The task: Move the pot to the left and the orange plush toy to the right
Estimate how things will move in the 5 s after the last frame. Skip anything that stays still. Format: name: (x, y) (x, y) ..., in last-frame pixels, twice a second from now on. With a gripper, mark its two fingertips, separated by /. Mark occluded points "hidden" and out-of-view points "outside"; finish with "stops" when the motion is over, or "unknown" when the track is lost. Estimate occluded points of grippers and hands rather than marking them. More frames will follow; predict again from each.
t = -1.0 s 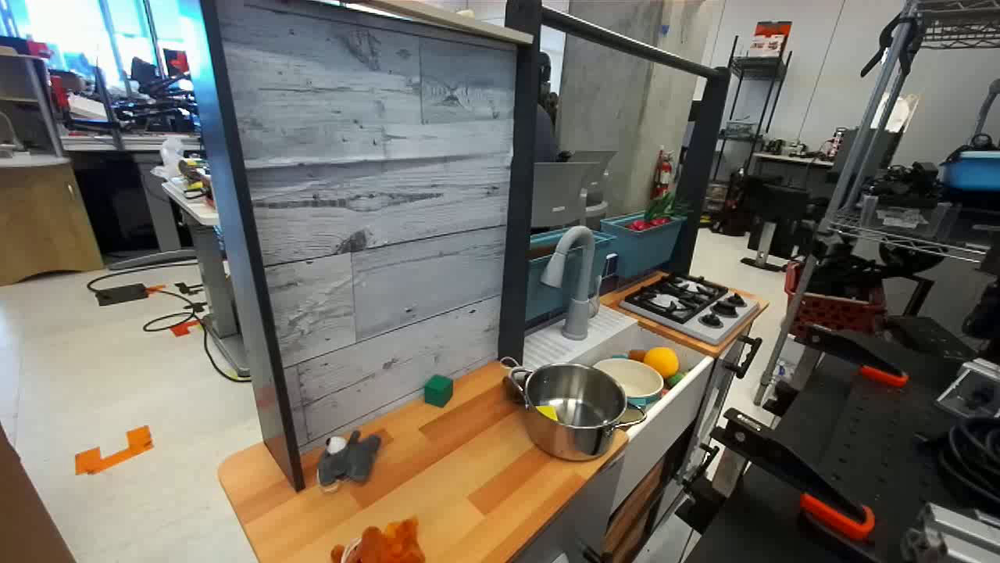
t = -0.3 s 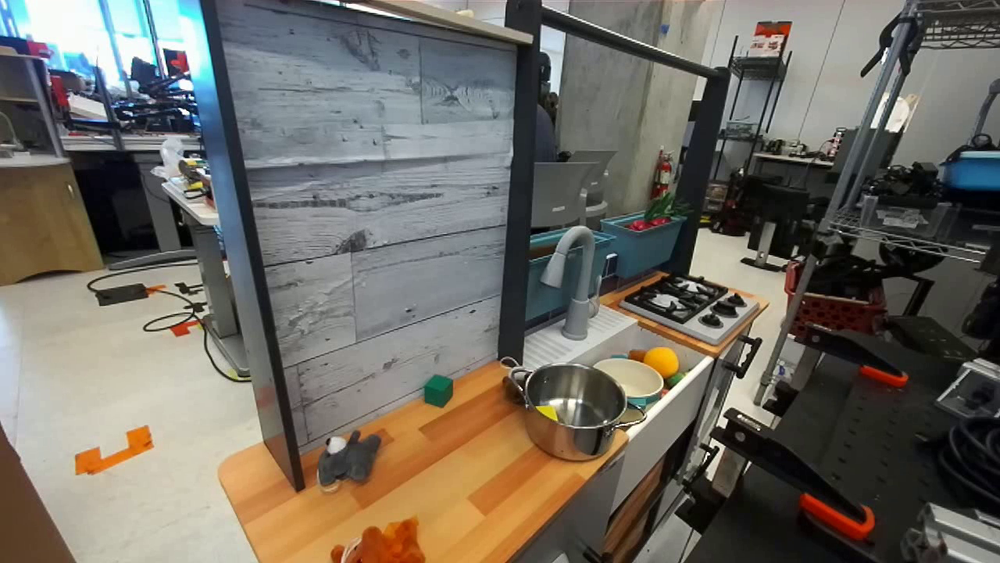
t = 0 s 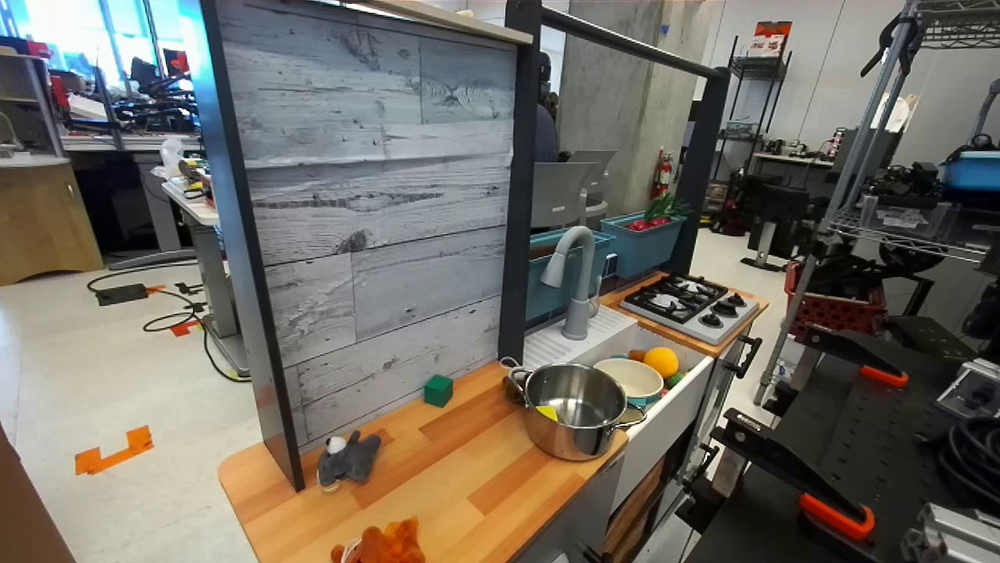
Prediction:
stainless steel pot: (573, 411) (573, 411) (573, 411) (573, 411) (573, 411) (573, 411) (577, 412) (589, 410) (601, 404) (603, 406) (594, 405)
gripper: outside outside (774, 1)/outside (672, 142)/(622, 152) (624, 236)/(599, 257) (624, 283)/(602, 310) (637, 331)/(614, 369) (637, 366)/(618, 408) (635, 385)/(624, 409) (629, 389)/(626, 395) (597, 375)/(595, 378)

